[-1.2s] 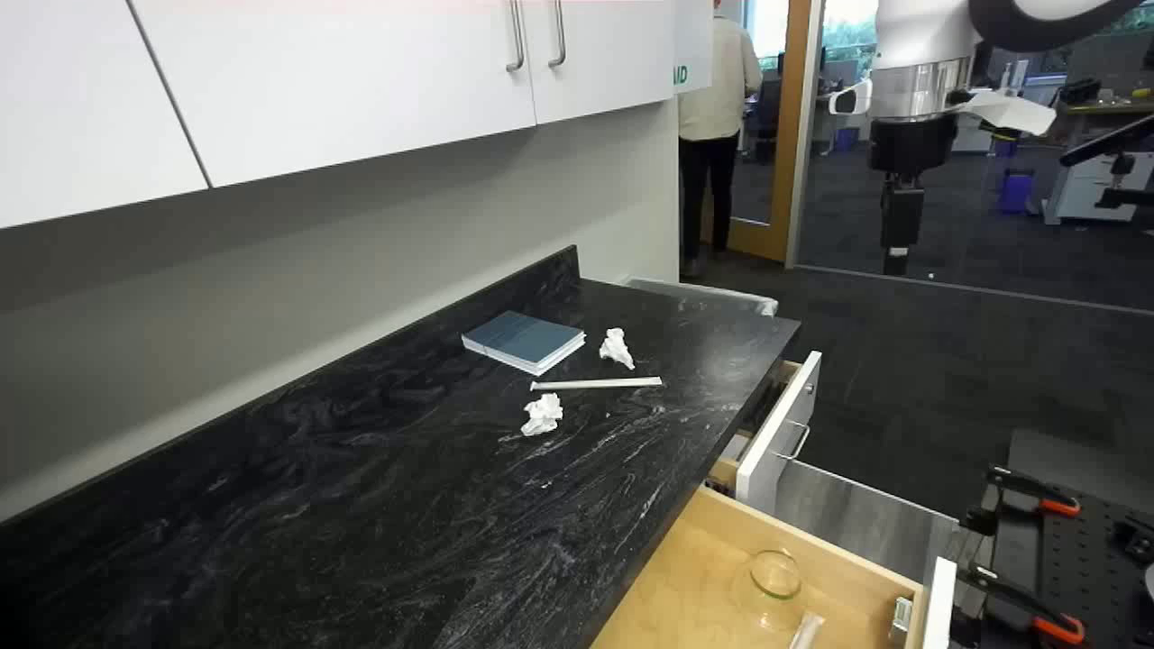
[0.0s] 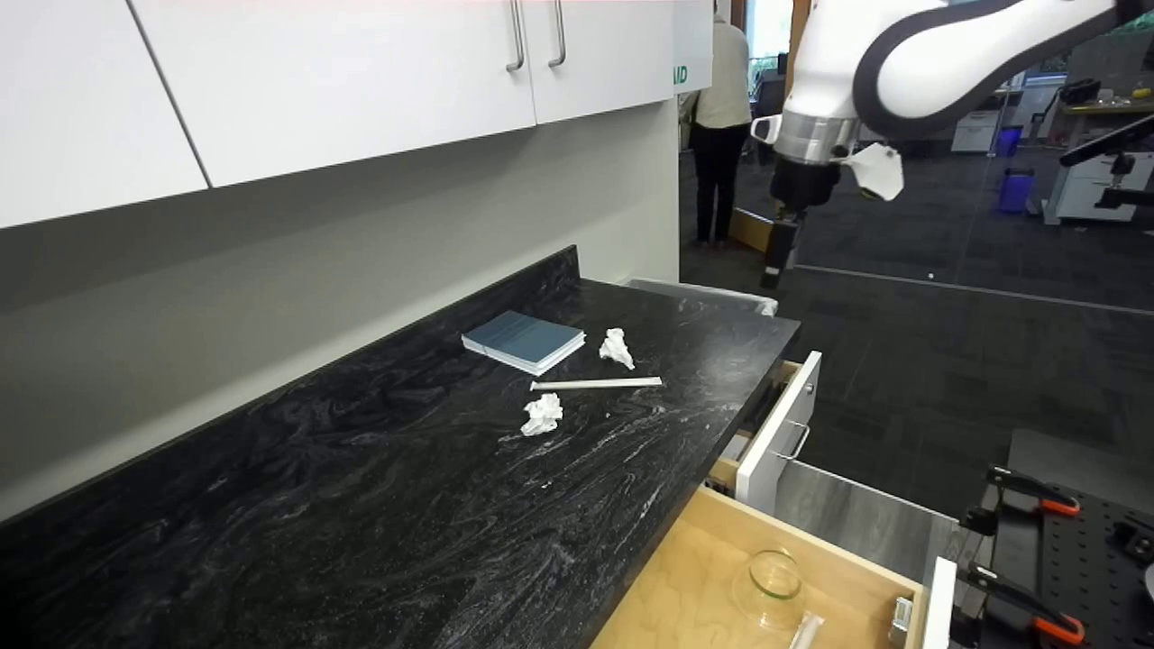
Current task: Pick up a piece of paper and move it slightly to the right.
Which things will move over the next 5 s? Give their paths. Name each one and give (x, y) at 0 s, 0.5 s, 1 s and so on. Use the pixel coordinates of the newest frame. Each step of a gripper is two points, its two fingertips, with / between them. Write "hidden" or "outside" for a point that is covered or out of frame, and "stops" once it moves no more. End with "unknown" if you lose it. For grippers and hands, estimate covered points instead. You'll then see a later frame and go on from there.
crumpled white paper: (617, 348) (617, 348) (617, 348) (617, 348) (616, 348) (614, 347) (614, 337) (654, 320) (719, 299) (723, 306) (716, 319)
gripper: (777, 260)/(767, 285) (705, 283)/(683, 306) (676, 285)/(644, 301) (636, 322)/(599, 332) (618, 334)/(587, 342) (599, 340)/(589, 342) (591, 335)/(590, 335) (622, 296)/(621, 296) (701, 293)/(700, 293) (708, 294)/(707, 294) (710, 292)/(687, 288)

